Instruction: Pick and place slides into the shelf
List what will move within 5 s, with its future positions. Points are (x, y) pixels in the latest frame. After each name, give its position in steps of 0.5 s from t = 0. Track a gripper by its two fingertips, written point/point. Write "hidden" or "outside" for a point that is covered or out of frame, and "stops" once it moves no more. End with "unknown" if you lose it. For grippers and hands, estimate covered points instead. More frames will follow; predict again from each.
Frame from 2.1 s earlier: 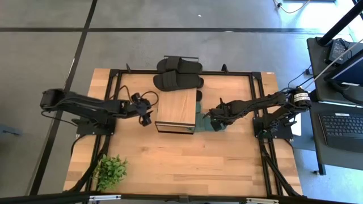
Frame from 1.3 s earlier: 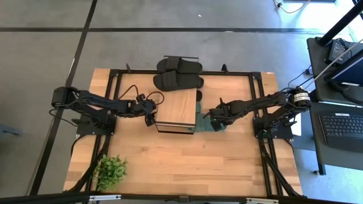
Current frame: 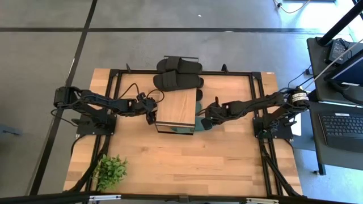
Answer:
green slide sandal: (191, 124) (187, 124) (183, 125) (182, 125) stops
robot's right gripper: (211, 121)/(211, 121) (208, 122)/(208, 122) (202, 122)/(202, 122) (201, 122)/(201, 122) (200, 122)/(202, 122) (199, 123)/(203, 121) (201, 122)/(207, 119) stops

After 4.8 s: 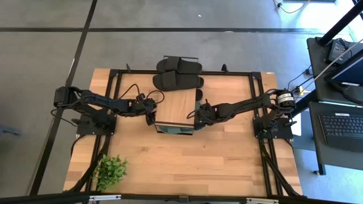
robot's left gripper: (152, 105)/(155, 111) (152, 105)/(155, 111) (152, 105)/(155, 111) (144, 102)/(147, 108) (143, 93)/(147, 99) (156, 99)/(158, 107) (160, 103)/(161, 110) (159, 103)/(161, 111) (158, 103)/(160, 110) (157, 101)/(159, 109) (151, 97)/(153, 106)
robot's right gripper: (200, 122)/(206, 120) (200, 123)/(206, 121) (202, 123)/(208, 121) (202, 123)/(208, 121) (202, 123)/(208, 121) (201, 123)/(208, 121) (201, 124)/(207, 121) (203, 124)/(209, 121) (211, 121)/(217, 118) (211, 115)/(217, 112) (213, 105)/(219, 100)

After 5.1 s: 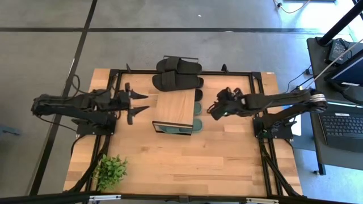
robot's left gripper: (148, 97)/(149, 106) (142, 99)/(142, 108) (141, 100)/(142, 107) (141, 100)/(142, 107) (140, 99)/(143, 106) (136, 93)/(140, 99) stops
robot's right gripper: (215, 103)/(221, 98) (219, 99)/(223, 93) (226, 101)/(230, 95) (230, 102)/(233, 96) stops

